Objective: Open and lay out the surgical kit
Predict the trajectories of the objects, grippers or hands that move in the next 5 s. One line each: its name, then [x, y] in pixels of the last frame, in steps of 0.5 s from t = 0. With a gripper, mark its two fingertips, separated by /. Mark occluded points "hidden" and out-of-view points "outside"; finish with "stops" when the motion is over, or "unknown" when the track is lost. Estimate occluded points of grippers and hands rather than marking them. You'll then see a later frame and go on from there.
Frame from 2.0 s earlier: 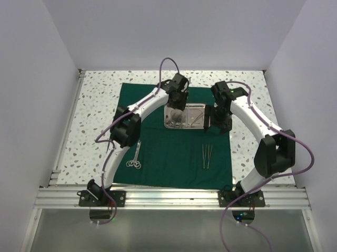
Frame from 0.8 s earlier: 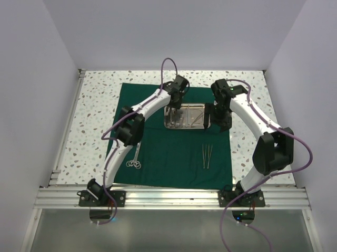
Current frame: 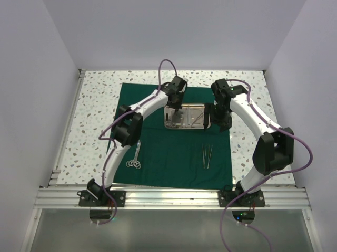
steel scissors: [173, 118] [170, 118] [154, 124] [136, 151] [137, 154] stops
steel scalpel handle: [187, 116] [189, 117] [189, 117] [189, 117] [189, 117] [189, 117] [189, 117] [188, 117] [188, 115] [183, 152] [180, 156]
robot's left gripper: [178, 110]/[178, 110] [179, 110]/[179, 110] [159, 111]/[159, 111] [133, 136]/[146, 138] [133, 128]/[148, 130] [132, 131]/[147, 132] [130, 133]/[145, 134] [128, 133]/[143, 134] [133, 120]/[148, 121] [144, 104]/[159, 105] [146, 103]/[160, 104]
robot's right gripper: [205, 129]/[219, 131] [205, 129]/[218, 131] [204, 129]/[218, 131] [198, 122]/[211, 125] [190, 103]/[196, 104] [188, 105]/[193, 106] [188, 107]/[191, 107] [190, 107]/[190, 107] [189, 104]/[189, 104] [183, 147]/[183, 147] [172, 144]/[187, 146]

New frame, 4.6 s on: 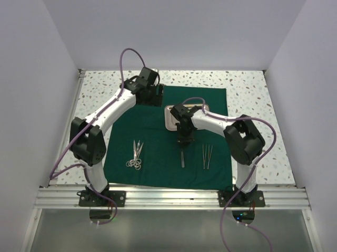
steel scalpel handle: hidden hidden [183, 119] [183, 119] [180, 118] [176, 118] [178, 112] [178, 113] [179, 117] stops
robot's left gripper: [144, 103]/[159, 105] [148, 102]/[161, 103] [171, 105]/[182, 107] [177, 111]/[187, 113] [175, 108]/[181, 109] [179, 109]/[179, 109] [180, 103]/[180, 103] [180, 99]/[184, 99] [177, 101]/[184, 101] [176, 109]/[181, 110] [179, 108]/[184, 109]
robot's right gripper: [182, 147]/[182, 147] [173, 144]/[189, 146] [206, 117]/[225, 121] [211, 127]/[229, 130] [211, 128]/[228, 131] [208, 128]/[225, 130] [207, 128]/[223, 130] [206, 129]/[222, 131] stops

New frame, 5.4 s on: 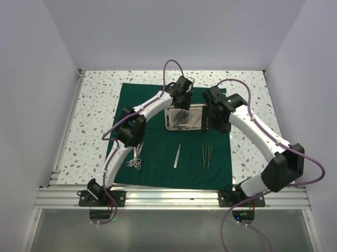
steel scalpel handle: [179, 117] [178, 117] [174, 116] [170, 116] [169, 124] [167, 152] [167, 156] stops
robot's left gripper: [183, 108]/[189, 109] [178, 108]/[183, 109] [177, 108]/[177, 108] [175, 106]/[175, 106] [172, 106]/[172, 106] [168, 140]/[174, 141] [180, 115]/[188, 116] [181, 114]/[188, 117] [174, 128]/[181, 130] [173, 124]/[179, 125] [177, 122]/[183, 123]
robot's right gripper: [206, 131]/[220, 132] [205, 130]/[220, 132] [204, 128]/[218, 129] [202, 126]/[216, 128] [201, 125]/[215, 127] [205, 131]/[219, 132] [206, 131]/[220, 132] [209, 133]/[224, 134] stops

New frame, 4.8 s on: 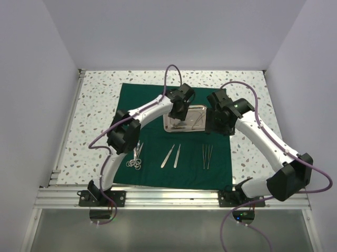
steel scalpel handle: [183, 127] [183, 127] [183, 127] [183, 127] [183, 127] [182, 127] [169, 142] [164, 150] [164, 154] stops
robot's left gripper: [176, 118]/[182, 120] [180, 123]/[186, 125] [183, 128]/[189, 129] [182, 127]/[185, 128] [184, 129]/[184, 129] [179, 127]/[179, 127] [169, 135]/[169, 135] [162, 159]/[170, 160] [162, 142]/[179, 144] [147, 133]/[164, 133] [143, 134]/[159, 134]
robot's right gripper: [209, 133]/[223, 134] [209, 132]/[223, 134] [209, 133]/[223, 134] [209, 133]/[223, 134] [209, 133]/[223, 134] [208, 133]/[222, 134] [205, 128]/[219, 130] [199, 118]/[212, 119] [192, 110]/[203, 111] [192, 111]/[202, 112] [197, 115]/[205, 117]

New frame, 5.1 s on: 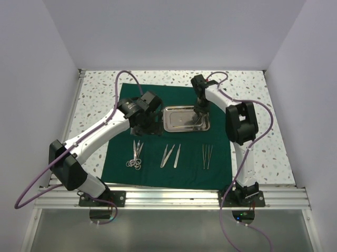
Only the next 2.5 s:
steel tweezers: [197, 121] [199, 121] [207, 142] [206, 156] stops
robot's left gripper: [142, 135]/[159, 135] [141, 133]/[158, 133] [141, 120]/[159, 121] [141, 116]/[158, 117] [137, 107]/[154, 107] [111, 89]/[132, 84]
robot's right gripper: [199, 115]/[202, 116] [201, 114]/[201, 114] [208, 130]/[208, 130] [202, 144]/[217, 146] [200, 109]/[218, 113] [216, 102]/[234, 107]

